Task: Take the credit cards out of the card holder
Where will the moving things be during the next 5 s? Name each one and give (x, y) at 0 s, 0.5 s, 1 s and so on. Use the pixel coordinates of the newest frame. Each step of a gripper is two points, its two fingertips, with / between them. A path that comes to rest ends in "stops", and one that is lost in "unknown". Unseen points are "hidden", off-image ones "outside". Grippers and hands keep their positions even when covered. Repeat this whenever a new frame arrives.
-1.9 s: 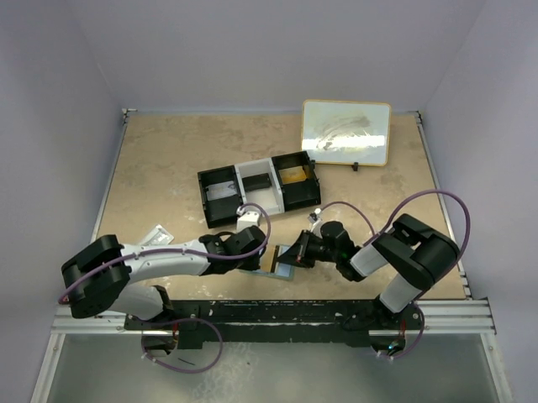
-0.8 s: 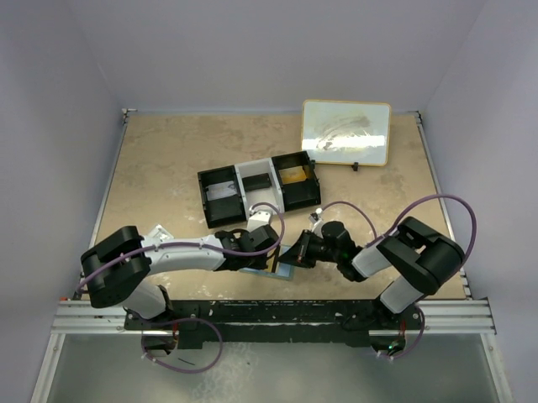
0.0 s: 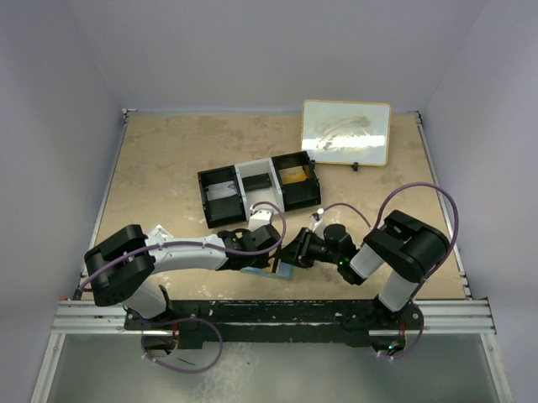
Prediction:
gold credit card: (270, 259) (270, 259) (270, 259) (273, 258) (274, 257) (277, 255) (288, 253) (293, 236) hidden hidden hidden
robot's left gripper: (262, 259)/(265, 259) (262, 259)/(265, 259) (262, 259)/(265, 259) (262, 259)/(265, 259) (262, 259)/(265, 259) (261, 258)/(264, 259) (255, 249)/(260, 249) (214, 238)/(240, 238) (170, 216)/(200, 208) (151, 211)/(180, 201) (147, 209)/(175, 199)
robot's right gripper: (275, 255)/(278, 257) (274, 257)/(276, 259) (274, 259)/(274, 259) (278, 259)/(278, 259) (275, 253)/(275, 253) (278, 250)/(278, 250) (289, 246)/(289, 246) (295, 234)/(295, 234) (303, 211)/(303, 211) (310, 205)/(310, 205) (300, 181)/(300, 181)

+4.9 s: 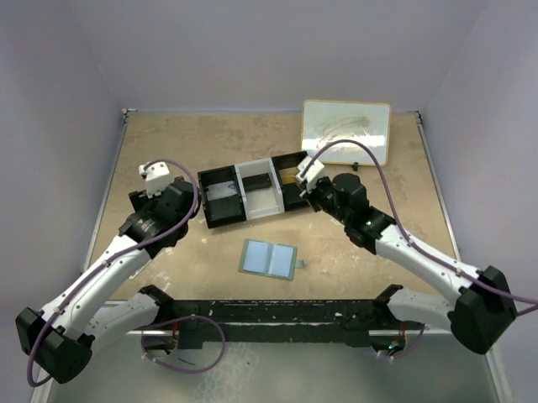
robot's left gripper: (147, 209)/(176, 199) (150, 208)/(180, 199) (151, 208)/(181, 200) (153, 208)/(183, 200) (154, 207)/(184, 200) (156, 207)/(185, 200) (158, 207)/(187, 201) (161, 207)/(189, 201) (162, 207)/(190, 202) (163, 207)/(191, 202) (167, 208)/(195, 204)
robot's right gripper: (301, 185)/(301, 185) (299, 166)/(299, 166) (295, 174)/(295, 174) (289, 166)/(289, 166) (288, 169)/(289, 167) (291, 171)/(292, 166) (290, 173)/(292, 164) (289, 177)/(293, 165) (289, 179)/(293, 165) (290, 179)/(294, 165) (294, 159)/(314, 149)

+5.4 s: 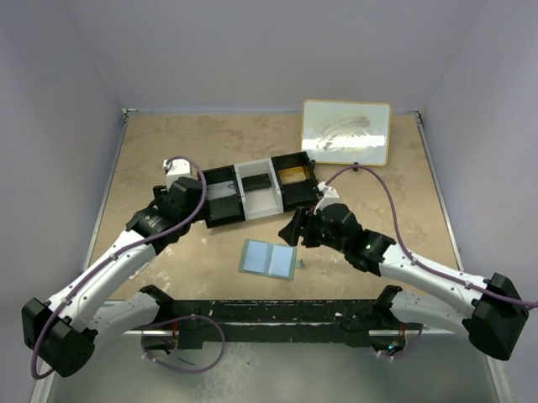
blue-green card holder: (268, 259) (267, 259) (268, 259) (267, 259) (263, 258) (263, 258) (265, 258) (270, 259) (268, 259) (262, 257) (257, 256)
robot's left gripper: (175, 208)/(202, 205) (223, 237)/(243, 237) (234, 249)/(253, 249) (240, 253)/(256, 253) (240, 256)/(254, 256) (240, 255)/(251, 256) (246, 255)/(254, 255) (255, 254)/(260, 254) (265, 258)/(266, 258) (250, 258)/(251, 258) (241, 256)/(243, 257)
robot's right gripper: (280, 232)/(297, 231) (274, 257)/(290, 260) (278, 258)/(289, 261) (282, 262)/(294, 266) (280, 260)/(292, 265) (274, 260)/(285, 263) (272, 262)/(275, 264) (271, 265)/(271, 265) (269, 266)/(270, 266) (275, 262)/(276, 263) (269, 253)/(269, 253)

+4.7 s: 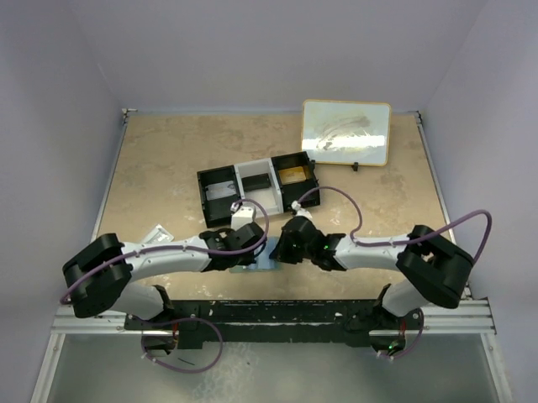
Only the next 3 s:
robot's left gripper: (249, 255)/(250, 255) (243, 255)/(244, 255) (241, 254)/(251, 254) (227, 246)/(240, 245) (205, 230)/(226, 226) (158, 207)/(186, 197) (116, 198)/(146, 183)
robot's right gripper: (270, 256)/(270, 256) (271, 258)/(271, 258) (275, 259)/(282, 261) (275, 245)/(284, 247) (270, 252)/(281, 251) (294, 195)/(321, 191) (354, 161)/(387, 160)

